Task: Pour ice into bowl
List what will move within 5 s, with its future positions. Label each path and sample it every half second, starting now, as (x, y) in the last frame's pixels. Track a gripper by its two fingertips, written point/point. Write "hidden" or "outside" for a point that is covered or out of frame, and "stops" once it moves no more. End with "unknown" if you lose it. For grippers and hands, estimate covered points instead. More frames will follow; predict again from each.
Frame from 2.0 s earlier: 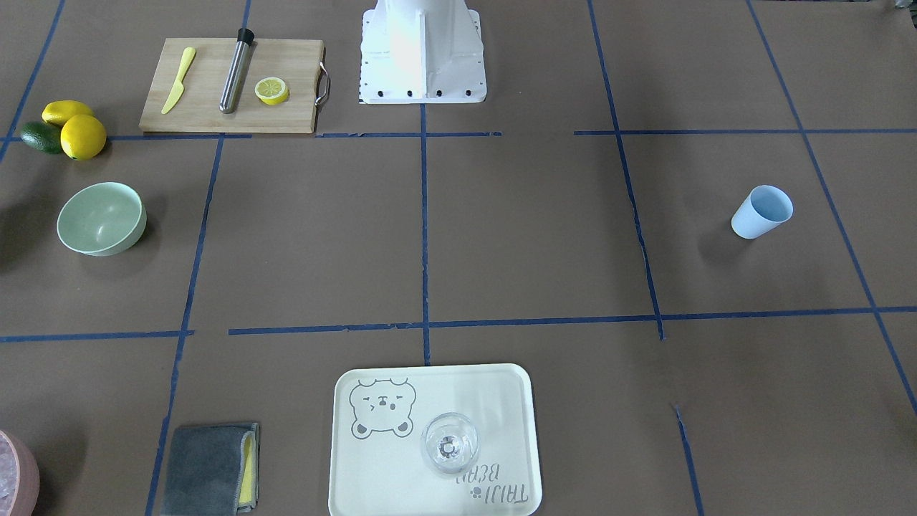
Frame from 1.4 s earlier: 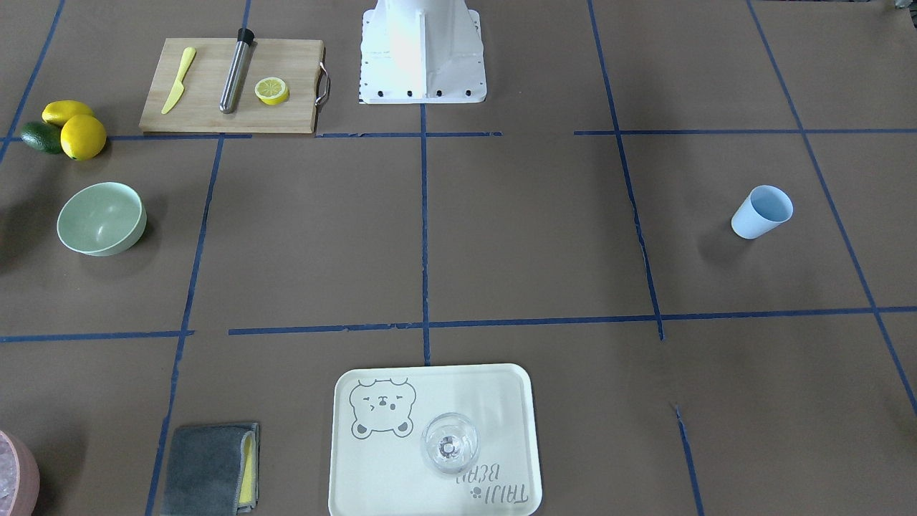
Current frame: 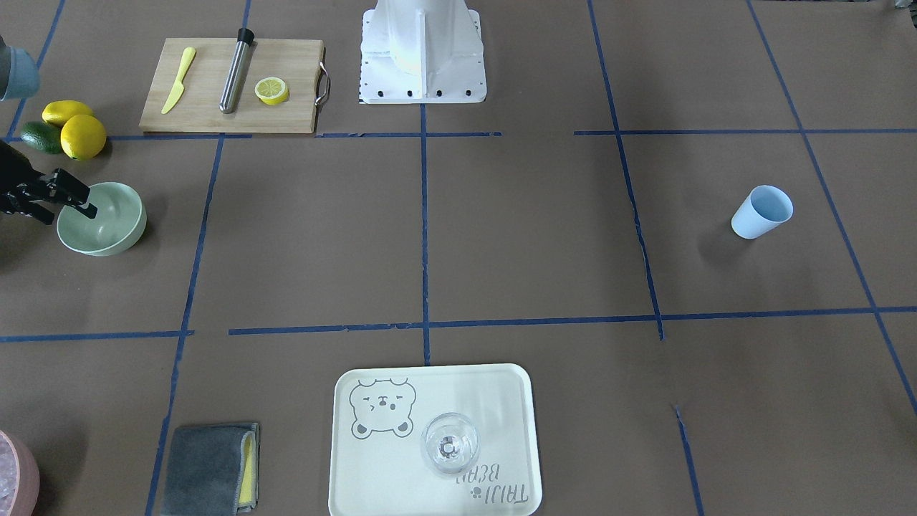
green bowl: (102, 219) (106, 216) (160, 221) (256, 226) (387, 216) (461, 209) (481, 207) (489, 209) stops
robot's left gripper: outside outside outside outside outside outside outside outside outside outside outside/(883, 140)
robot's right gripper: (94, 213)/(52, 220) (89, 219)/(69, 221) (107, 225)/(105, 225) (232, 231)/(230, 231) (378, 205)/(376, 205) (438, 201)/(436, 200) (452, 197)/(450, 196) (462, 198)/(460, 197) (469, 207)/(441, 195) (372, 215)/(329, 197) (312, 216)/(269, 200)

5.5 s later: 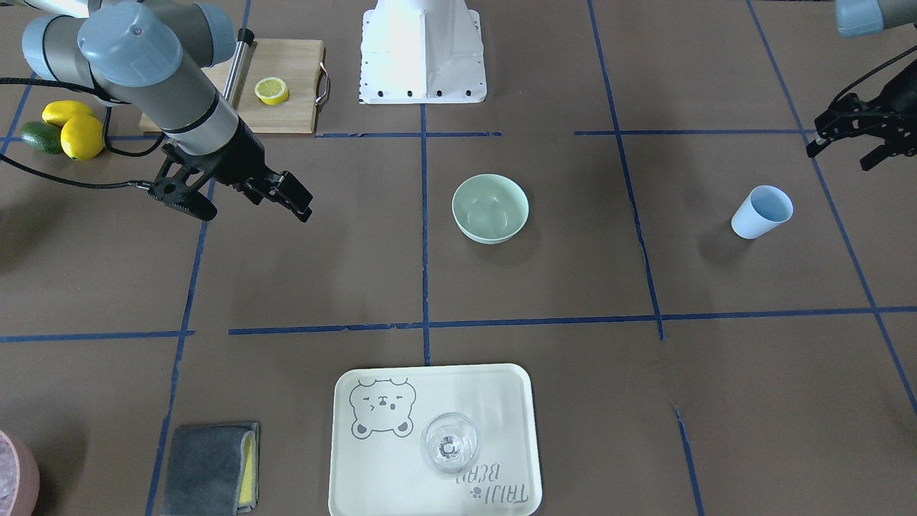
robot's left gripper: (861, 166)/(810, 153) (826, 172)/(774, 160) (777, 169)/(729, 168) (750, 165)/(708, 170) (783, 176)/(738, 185) (788, 186)/(744, 194) (785, 197)/(741, 205) (782, 205)/(738, 215) (770, 213)/(727, 223) (774, 217)/(731, 227) (786, 220)/(744, 230)

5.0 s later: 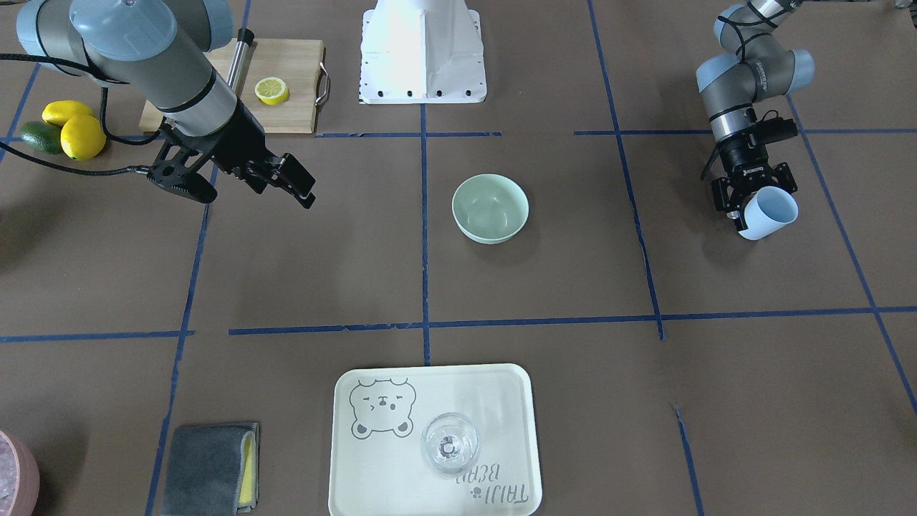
light blue cup: (767, 214) (766, 215) (765, 216) (734, 210) (693, 202) (649, 193) (597, 180) (557, 171) (537, 171) (534, 177) (532, 182)
clear ice cubes: hidden hidden hidden hidden hidden (661, 201) hidden hidden hidden hidden (486, 217)
robot's left gripper: (786, 220)/(744, 230) (786, 223)/(744, 234) (785, 227)/(744, 237) (781, 233)/(748, 241) (748, 225)/(709, 231) (665, 214)/(622, 217) (612, 197)/(573, 202) (562, 184)/(534, 192) (538, 180)/(525, 191) (525, 189)/(525, 199) (529, 195)/(536, 205)

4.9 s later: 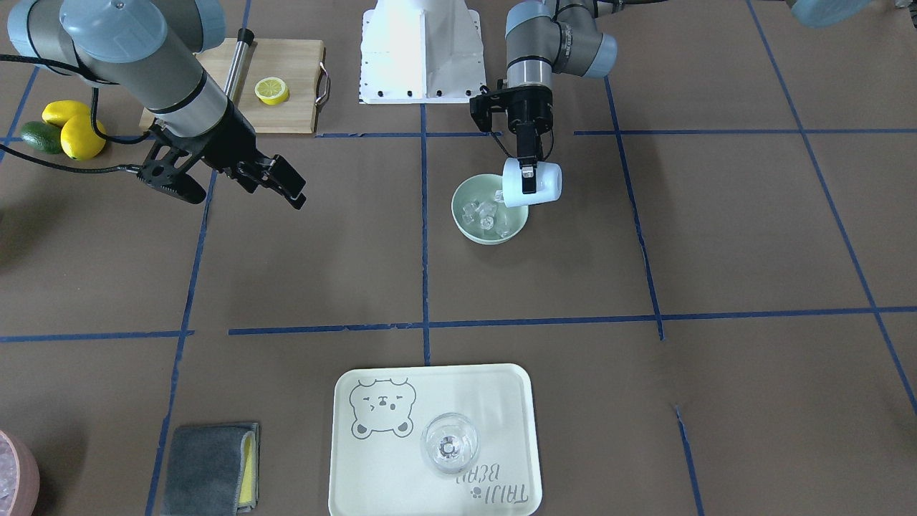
light blue cup: (532, 182) (534, 180) (537, 179) (551, 176) (610, 169) (668, 180) (725, 194) (757, 204) (763, 207) stops
robot's left gripper: (528, 194)/(534, 204) (528, 195)/(536, 205) (534, 193)/(531, 204) (565, 192)/(532, 200) (630, 187)/(589, 189) (706, 198)/(668, 201) (748, 212)/(714, 218) (778, 220)/(747, 227) stops
robot's right gripper: (301, 204)/(258, 189) (302, 204)/(258, 189) (302, 203)/(259, 189) (304, 203)/(260, 189) (305, 203)/(261, 189) (304, 206)/(260, 192) (306, 207)/(262, 193) (313, 207)/(268, 194) (324, 204)/(279, 192) stops

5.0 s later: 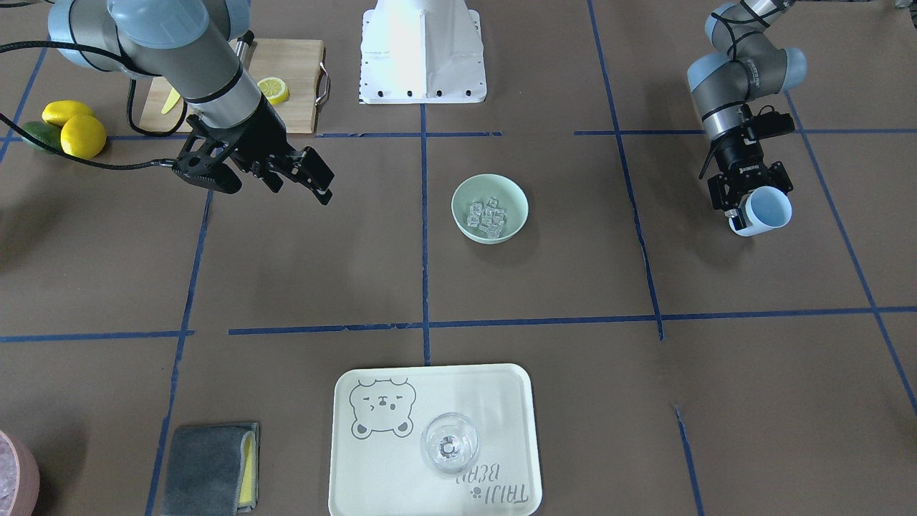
robot's left gripper: (783, 220)/(744, 230) (786, 218)/(744, 229) (767, 211)/(724, 220) (763, 199)/(719, 206) (770, 183)/(726, 186) (792, 167)/(746, 165) (831, 159)/(781, 155) (849, 162)/(796, 155) (885, 178)/(829, 167) (907, 197)/(847, 185) (916, 200)/(855, 189)
robot's right gripper: (327, 200)/(282, 189) (328, 199)/(283, 188) (330, 196)/(285, 186) (331, 193)/(286, 183) (330, 193)/(284, 183) (331, 192)/(285, 182) (358, 182)/(312, 175) (412, 174)/(365, 172) (457, 194)/(409, 192) (478, 199)/(431, 198) (474, 208)/(436, 206)

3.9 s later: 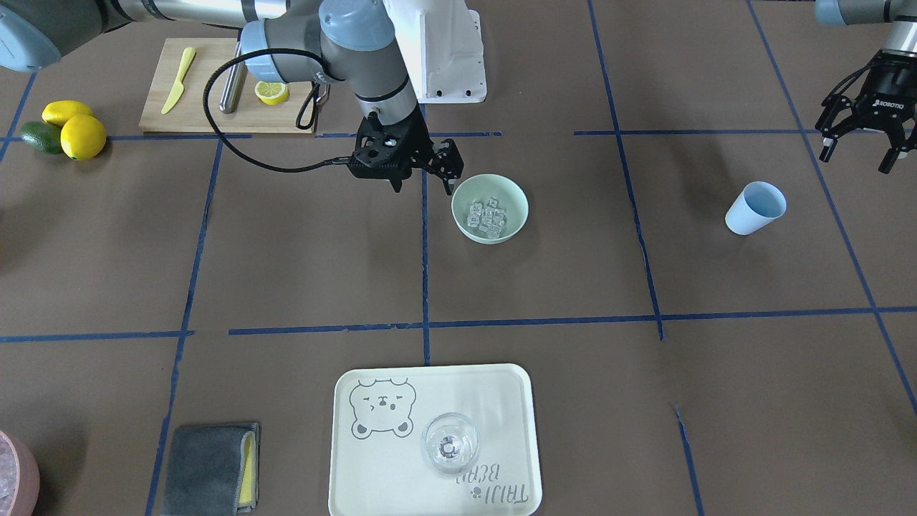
green bowl: (490, 209) (490, 209) (490, 209) (490, 209) (418, 208) (324, 209) (185, 219) (87, 223) (99, 212) (116, 208) (130, 205)
clear ice cubes: (486, 218) (486, 218) (486, 218) (486, 218) (423, 216) (338, 216) (202, 225) (107, 229) (116, 217) (132, 214) (145, 211)
robot's left gripper: (881, 173)/(825, 162) (906, 196)/(846, 184) (914, 200)/(853, 189) outside/(858, 188) (903, 196)/(845, 185) (905, 188)/(852, 178) outside/(874, 174) outside/(901, 176) outside/(904, 172) outside/(908, 170) outside/(910, 170)
robot's right gripper: (450, 191)/(402, 189) (478, 200)/(430, 198) (475, 206)/(436, 205) (463, 211)/(448, 211) (436, 210)/(433, 210) (286, 215)/(283, 215) (128, 228)/(125, 228) (55, 227)/(53, 227) (83, 217)/(81, 217) (106, 213)/(103, 213) (109, 214)/(105, 215)

